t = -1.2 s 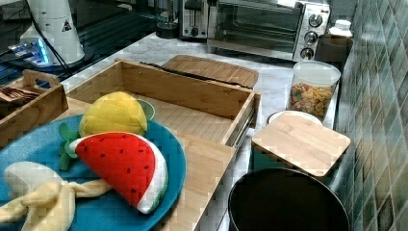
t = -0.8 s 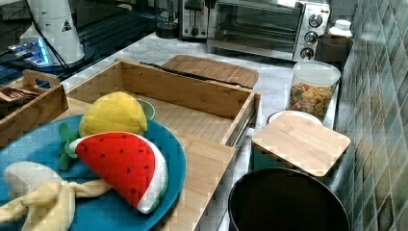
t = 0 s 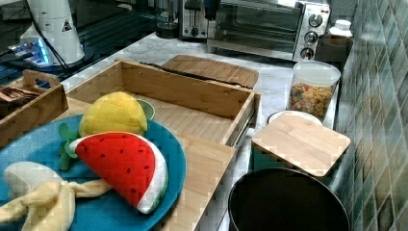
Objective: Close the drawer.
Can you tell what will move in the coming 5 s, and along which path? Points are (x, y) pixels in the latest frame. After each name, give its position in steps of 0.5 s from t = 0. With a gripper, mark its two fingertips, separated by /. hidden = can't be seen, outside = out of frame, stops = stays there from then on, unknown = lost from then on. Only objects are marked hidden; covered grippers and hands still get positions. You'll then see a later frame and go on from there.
wooden drawer with black handle: (171, 114) (171, 114) (171, 114) (171, 114) (171, 114) (168, 116) (155, 130) (142, 143) (132, 153) (122, 163) (117, 168)
black robot gripper: (209, 20)/(212, 19) (215, 37)/(218, 36) (222, 55)/(224, 53) (219, 67)/(222, 65) (210, 77)/(212, 74) (200, 86)/(203, 84) (188, 97)/(191, 94) (176, 107)/(178, 104) (166, 116)/(169, 114) (158, 125)/(160, 123) (152, 131)/(155, 129)

